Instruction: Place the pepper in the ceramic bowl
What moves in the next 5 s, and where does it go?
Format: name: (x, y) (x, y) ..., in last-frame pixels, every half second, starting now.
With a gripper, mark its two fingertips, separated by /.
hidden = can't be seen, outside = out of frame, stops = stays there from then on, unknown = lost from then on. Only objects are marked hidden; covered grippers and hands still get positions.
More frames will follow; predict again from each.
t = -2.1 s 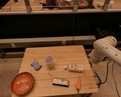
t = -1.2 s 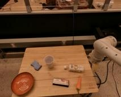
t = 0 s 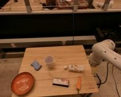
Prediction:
robot's right gripper: (92, 73)/(87, 59) (91, 76)/(84, 62) (90, 78)/(83, 64) (89, 79)/(81, 66) (88, 81)/(80, 67) (87, 82)/(79, 69) (86, 83)/(77, 70) (86, 83)/(76, 71) (86, 83)/(76, 72) (85, 84)/(75, 73) (85, 84)/(75, 74)

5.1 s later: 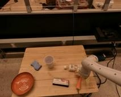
orange pepper: (79, 84) (79, 84) (79, 84) (79, 84) (79, 84) (79, 84) (79, 84) (78, 84) (78, 83) (76, 82) (74, 79)
robot's right gripper: (85, 84)/(75, 74) (85, 85)/(75, 74) (85, 85)/(75, 74) (86, 85)/(76, 75) (85, 84)/(77, 76) (85, 84)/(78, 77) (83, 81)/(80, 79) (83, 80)/(80, 78) (82, 80)/(79, 78) (80, 79)/(78, 76) (78, 75)/(76, 73)

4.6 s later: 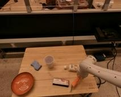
orange pepper: (76, 82) (73, 79) (69, 76) (64, 76) (59, 76) (53, 75) (49, 77) (45, 77) (42, 77) (40, 78) (38, 78)
robot's right gripper: (80, 78)/(78, 76) (77, 74)/(75, 72) (73, 71)/(70, 69) (68, 70)/(65, 69) (62, 70)/(60, 69) (57, 69)/(54, 68) (52, 70)/(49, 69) (49, 71)/(46, 70) (46, 71)/(43, 70) (44, 72)/(41, 71) (41, 72)/(38, 71)

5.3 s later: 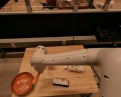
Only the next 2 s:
orange pepper: (36, 79) (33, 79) (32, 79) (31, 79) (30, 79)
robot's right gripper: (40, 72)/(37, 71) (37, 72)/(34, 71) (35, 72)/(32, 71) (34, 72)/(31, 71) (33, 73)/(29, 72)

